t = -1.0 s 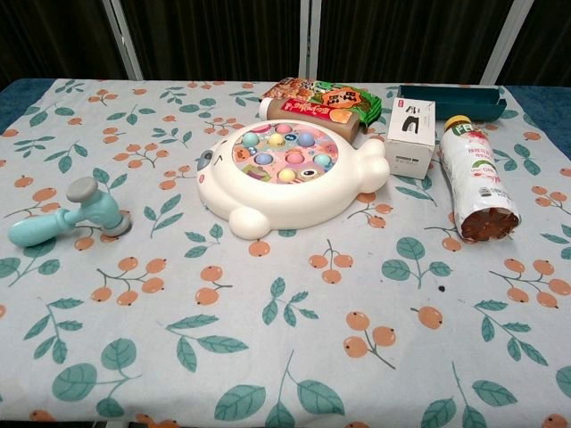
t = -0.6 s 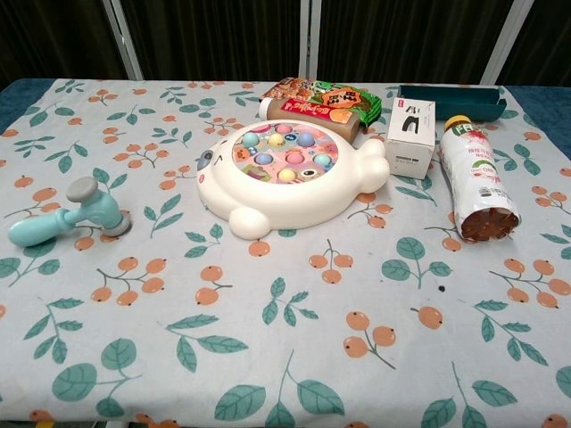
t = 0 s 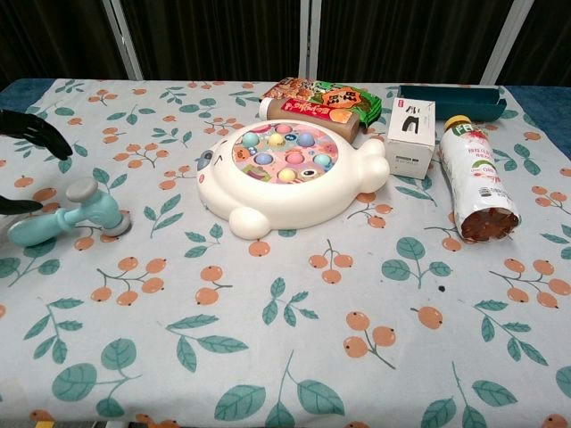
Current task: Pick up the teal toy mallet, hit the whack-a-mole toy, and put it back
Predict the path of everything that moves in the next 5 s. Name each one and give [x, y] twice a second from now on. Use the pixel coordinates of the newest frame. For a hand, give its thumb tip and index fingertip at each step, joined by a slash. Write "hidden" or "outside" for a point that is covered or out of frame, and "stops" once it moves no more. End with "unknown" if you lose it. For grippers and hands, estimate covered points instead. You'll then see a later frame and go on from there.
teal toy mallet: [71, 215] [71, 215] [71, 215] [71, 215] [71, 215] [71, 216] [73, 185] [138, 121] [218, 107] [225, 103] [222, 107]
five-fingered robot hand: [42, 206]/[67, 158] [61, 219]/[71, 188] [79, 228]/[76, 198] [87, 226]/[77, 201] [86, 225]/[75, 206] [86, 225]/[71, 208] [88, 193]/[65, 183] [149, 134]/[131, 119] [228, 115]/[211, 96] [238, 111]/[218, 93] [235, 115]/[214, 97]

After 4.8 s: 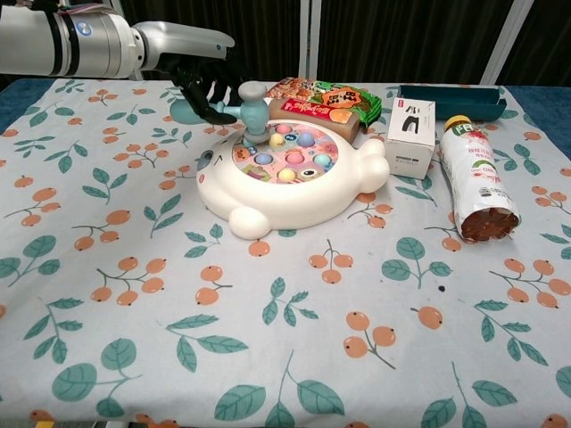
teal toy mallet: [223, 112] [219, 100] [218, 109] [206, 105] [167, 110] [134, 148] [136, 149] [134, 151] [130, 157] [127, 163] [127, 163]
five-fingered robot hand: [236, 119]/[215, 102] [234, 108]/[211, 91] [232, 117]/[210, 100] [219, 114]/[198, 97] [181, 119]/[162, 104] [148, 156]/[133, 144] [142, 157]/[146, 150] [134, 174]/[146, 156] [127, 178]/[142, 152] [115, 170]/[133, 136] [85, 135]/[112, 89]

